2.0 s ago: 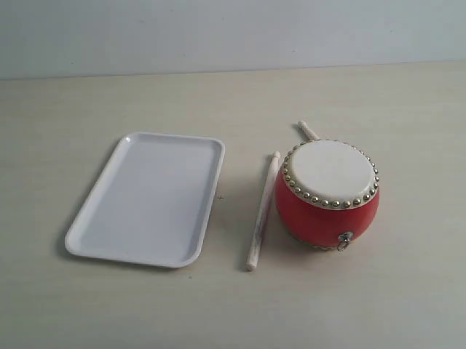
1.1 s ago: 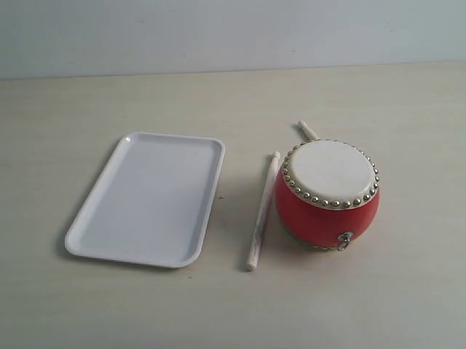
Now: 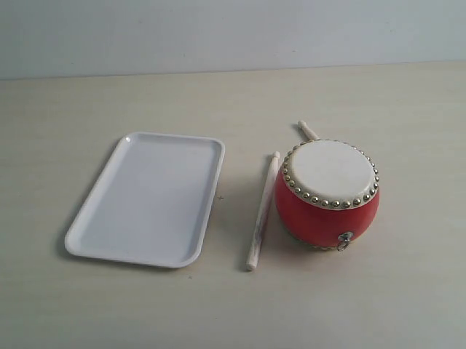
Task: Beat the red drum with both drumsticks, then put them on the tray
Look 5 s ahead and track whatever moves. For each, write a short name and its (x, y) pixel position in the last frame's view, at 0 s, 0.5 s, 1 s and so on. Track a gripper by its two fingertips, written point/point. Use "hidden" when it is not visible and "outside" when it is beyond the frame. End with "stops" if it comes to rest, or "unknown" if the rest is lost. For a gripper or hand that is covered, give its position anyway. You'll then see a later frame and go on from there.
robot's left gripper: outside outside (16, 105)/(16, 105) (183, 206)/(186, 207) (231, 225)/(251, 228) (241, 215)/(278, 219) (244, 227)/(280, 235) (243, 239)/(277, 247) (242, 231)/(275, 239) (241, 232)/(275, 240) (244, 247)/(277, 257)

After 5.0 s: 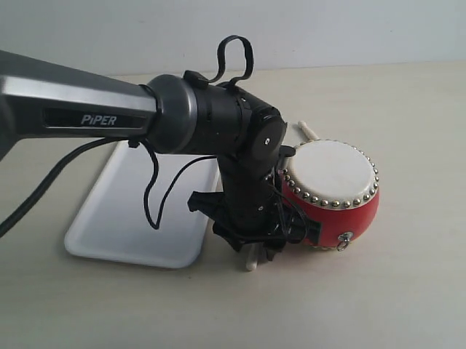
white wooden drumstick: (264, 211) (264, 210) (261, 192) (236, 100) (173, 25) hidden hidden hidden hidden hidden hidden
robot's left gripper: (244, 247)/(277, 257) (250, 249)/(271, 255) (246, 246)/(259, 249) (231, 138)/(247, 140) (114, 82)/(131, 82) outside outside outside outside outside outside

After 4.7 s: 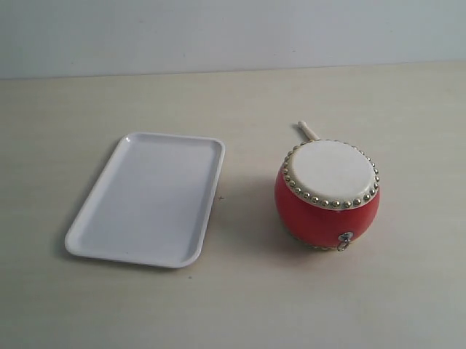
robot's right gripper: outside outside outside outside (418, 148)/(438, 149) (381, 187)/(402, 186) (376, 178)/(396, 176) (363, 118)/(384, 118) (329, 121)/(348, 118) (314, 131)/(334, 127) (306, 140)/(324, 133)

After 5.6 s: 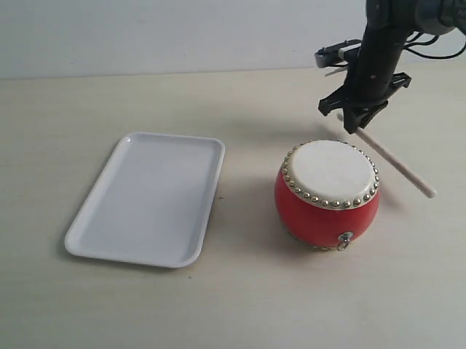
white wooden drumstick: (387, 156) (387, 155) (387, 153) (386, 157) (386, 158) (389, 157) (392, 156) (393, 156) (393, 156) (394, 156) (401, 153)
robot's right gripper: (351, 130)/(359, 127) (348, 124)/(357, 122) (356, 121)/(365, 119) (356, 125)/(365, 123) (353, 125)/(368, 121) (394, 104)/(412, 100) (419, 145)/(442, 143) (415, 154)/(436, 151) (414, 169)/(439, 160) (407, 186)/(431, 177) (409, 186)/(424, 182)

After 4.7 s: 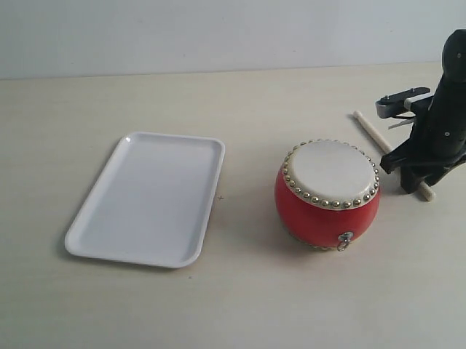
white wooden drumstick: hidden hidden (26, 95) (108, 145) (188, 192) (210, 198) (233, 178) (240, 218) (240, 136) (222, 264) (230, 207)
white wooden drumstick: (395, 156) (405, 151) (433, 112) (450, 145) (431, 212) (421, 249) (421, 177) (424, 180) (414, 230) (421, 156) (415, 185)
robot's left gripper: outside outside outside (77, 242)/(90, 253) (152, 234)/(165, 241) (166, 252)/(177, 262) (180, 225)/(191, 236) (188, 271)/(198, 283) (183, 212)/(194, 225) (167, 319)/(175, 332) (175, 268)/(186, 281)
robot's right gripper: (405, 188)/(429, 180) (416, 184)/(426, 182) (448, 124)/(461, 121) outside (462, 314)/outside (440, 276)/(455, 272) (443, 259)/(458, 254) (443, 260)/(459, 255) (441, 309)/(456, 304) (437, 237)/(452, 232) (438, 248)/(452, 241)

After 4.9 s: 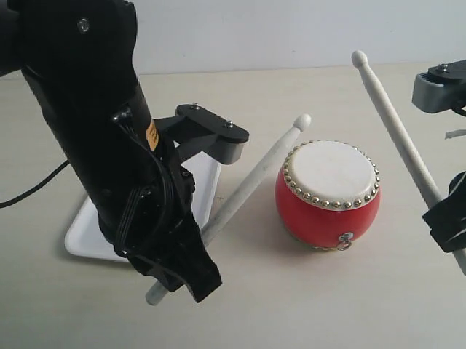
white wooden drumstick: (229, 209) (237, 197) (253, 217) (252, 104) (250, 116) (250, 257) (264, 121) (114, 128) (103, 158) (112, 177) (119, 174)
white wooden drumstick: (415, 164) (414, 266) (435, 196) (420, 271) (414, 265) (440, 201) (403, 253) (374, 226) (349, 189) (346, 181) (347, 181)
robot's left gripper: (172, 270)/(183, 284) (184, 260)/(195, 273) (204, 291)/(214, 302) (194, 187)/(206, 200) (192, 200)/(203, 213) (204, 306)/(213, 317) (217, 211)/(228, 224) (88, 182)/(99, 195) (81, 239)/(91, 243) (98, 237)/(108, 239) (99, 225)/(110, 228)
robot's right gripper: (438, 241)/(451, 235) outside (456, 273)/outside (459, 345)/outside outside (455, 295)/outside (436, 339)/(449, 333) (393, 331)/(406, 327) (345, 273)/(358, 269) (347, 274)/(359, 269) (349, 273)/(362, 269)

